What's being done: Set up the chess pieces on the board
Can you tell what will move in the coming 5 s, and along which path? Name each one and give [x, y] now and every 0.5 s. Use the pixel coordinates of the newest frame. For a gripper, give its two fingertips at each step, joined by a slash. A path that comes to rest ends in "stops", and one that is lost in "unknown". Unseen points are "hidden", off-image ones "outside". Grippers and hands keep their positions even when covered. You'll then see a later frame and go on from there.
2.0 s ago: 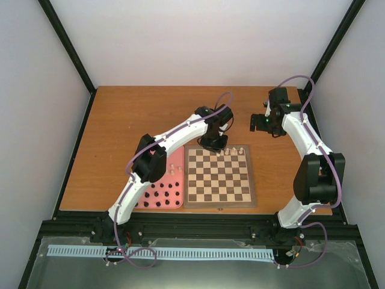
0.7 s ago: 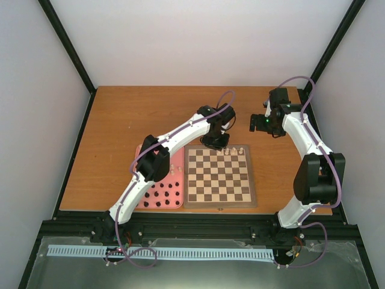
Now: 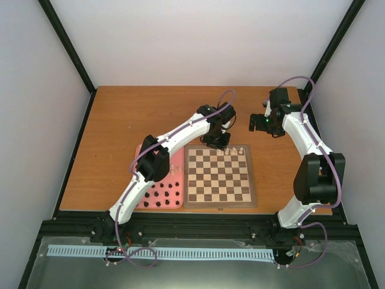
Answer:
white chess queen: hidden hidden [170, 146] [170, 146] [170, 146] [170, 146] [170, 146] [170, 146] [182, 142] [200, 147] [209, 149]
robot's left gripper: [218, 149]/[224, 151] [215, 146]/[228, 149] [195, 119]/[214, 122] [162, 134]/[174, 136] [165, 139]/[176, 141] [165, 143]/[175, 145] [167, 144]/[174, 144] [169, 144]/[172, 144] [174, 140]/[177, 141] [205, 145]/[208, 146] [209, 146]/[212, 147]

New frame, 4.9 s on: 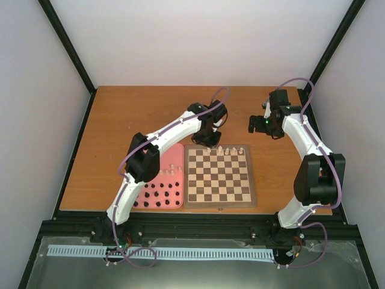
robot's left gripper: [208, 146]/[211, 147] [211, 145]/[214, 146] [212, 148]/[215, 149] [212, 149]/[216, 150] [212, 147]/[217, 149] [208, 143]/[219, 146] [182, 134]/[194, 137] [158, 139]/[169, 139] [157, 142]/[166, 143] [156, 146]/[165, 146] [159, 148]/[163, 148]

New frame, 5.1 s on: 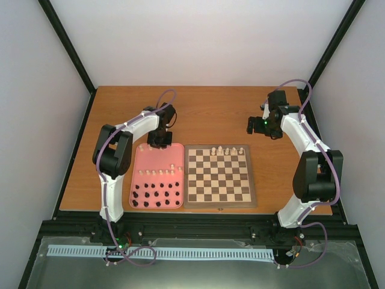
white chess bishop: [161, 147] [165, 143] [195, 144] [202, 150] [205, 151] stops
robot's left gripper: [159, 148]/[162, 148] [160, 146]/[163, 146] [196, 143]/[199, 143] [202, 149]/[204, 150] [205, 151]/[207, 152] [205, 153]/[208, 153] [206, 152]/[209, 153] [205, 152]/[208, 152] [205, 152]/[208, 153] [203, 153]/[207, 154] [200, 150]/[209, 153]

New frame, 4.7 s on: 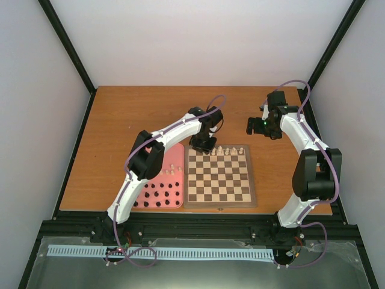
white chess knight: hidden hidden [150, 147] [150, 147] [150, 147] [150, 147] [150, 147] [171, 146] [192, 147] [197, 149] [198, 150]
robot's left gripper: [202, 153]/[208, 154] [198, 140]/[209, 144] [154, 130]/[167, 130] [145, 142]/[156, 141] [145, 146]/[155, 145] [147, 148]/[155, 148] [149, 148]/[152, 148] [169, 140]/[172, 140] [192, 150]/[195, 151] [197, 148]/[200, 149] [198, 150]/[202, 151]

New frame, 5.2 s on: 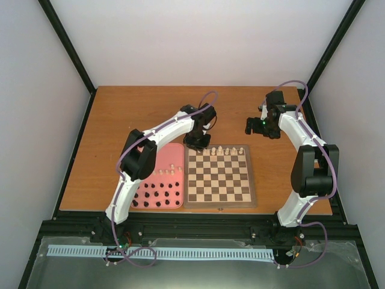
robot's left gripper: [198, 151]/[201, 152] [198, 152]/[202, 153] [197, 152]/[203, 154] [196, 151]/[203, 153] [198, 145]/[205, 146] [169, 131]/[178, 132] [139, 145]/[148, 144] [137, 147]/[146, 145] [139, 152]/[146, 150] stops

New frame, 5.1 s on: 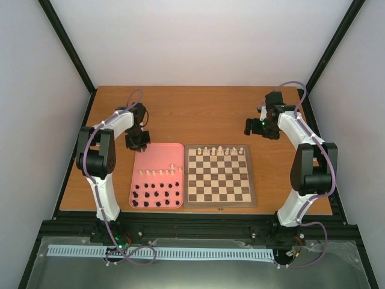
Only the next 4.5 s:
white chess rook: [142, 149] [168, 148] [186, 148] [191, 150] stops
robot's left gripper: [141, 151]/[143, 150] [166, 144]/[169, 144] [189, 150]/[191, 150] [191, 152]/[194, 153] [192, 154]/[194, 154] [191, 154]/[195, 154] [190, 153]/[194, 154] [190, 149]/[195, 150] [180, 140]/[189, 142] [165, 163]/[173, 164]

